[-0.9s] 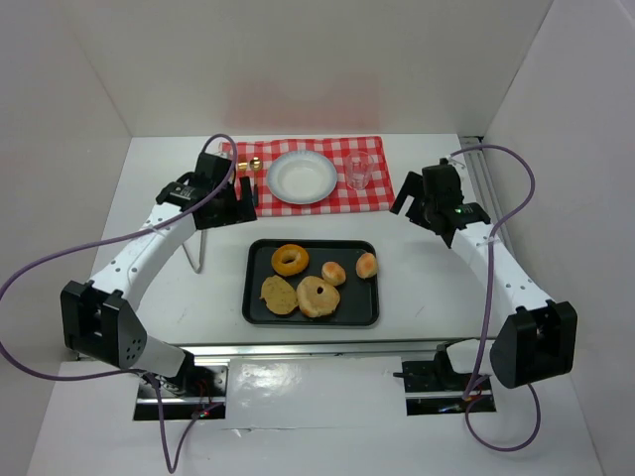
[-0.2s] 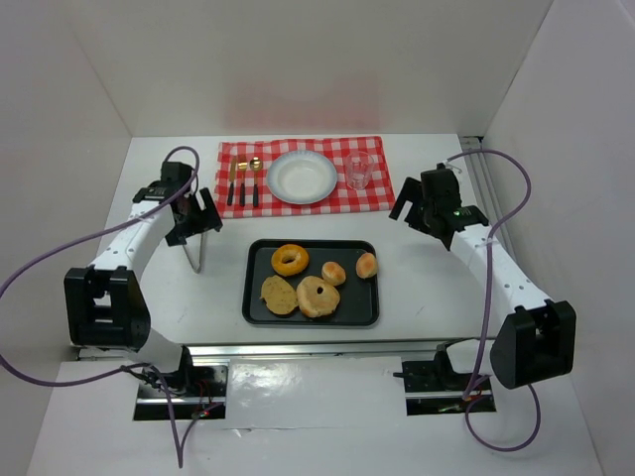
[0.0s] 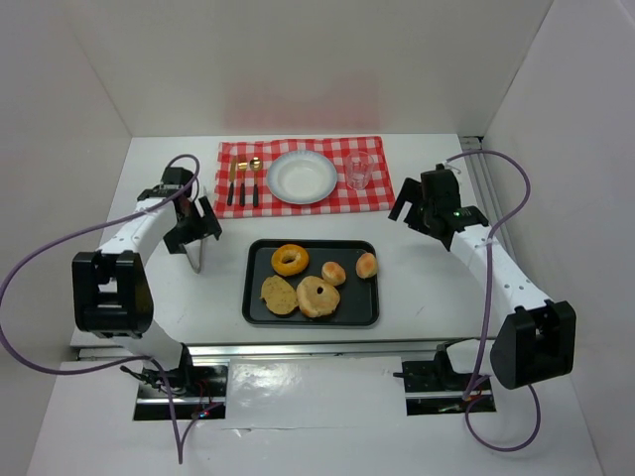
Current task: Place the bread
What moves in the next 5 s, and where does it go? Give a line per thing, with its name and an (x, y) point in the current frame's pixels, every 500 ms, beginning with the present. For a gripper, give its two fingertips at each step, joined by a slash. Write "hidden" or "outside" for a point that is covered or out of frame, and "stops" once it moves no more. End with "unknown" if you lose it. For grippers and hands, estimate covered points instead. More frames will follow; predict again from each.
metal tongs: (189, 228) (189, 228) (186, 218) (193, 190) (246, 246) (271, 279) (275, 290) (274, 297) (280, 288) (281, 258) (269, 216)
large pale bagel bread: (317, 297) (317, 297) (317, 297) (317, 297) (317, 297) (317, 297) (317, 297) (317, 297) (324, 286) (322, 256) (303, 207)
small round bun: (333, 273) (333, 273) (333, 273) (333, 273) (333, 273) (333, 273) (333, 273) (333, 273) (339, 269) (347, 259) (346, 259)
robot's left gripper: (186, 251)/(215, 238) (178, 256)/(205, 242) (181, 240)/(200, 229) (181, 205)/(183, 204) (250, 264)/(261, 265) (253, 286)/(271, 290) (257, 296)/(275, 299) (255, 305)/(273, 307) (262, 310)/(275, 311) (269, 270)/(279, 270) (256, 225)/(266, 225)

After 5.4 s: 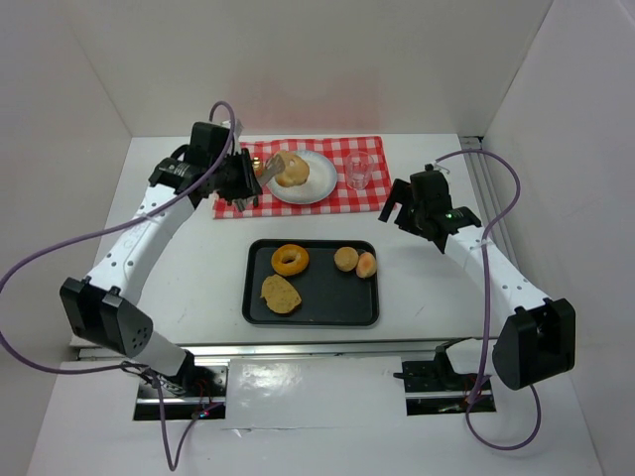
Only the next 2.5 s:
metal tongs: (260, 182) (271, 176) (270, 170) (208, 176) (182, 218) (183, 231)
large pale bagel bread: (289, 169) (299, 169) (300, 176) stops
robot's left gripper: (252, 193)/(262, 191) (266, 192)/(275, 190) (260, 180)/(275, 176) (214, 179)/(230, 174) (171, 243)/(198, 228) (186, 207)/(217, 195)

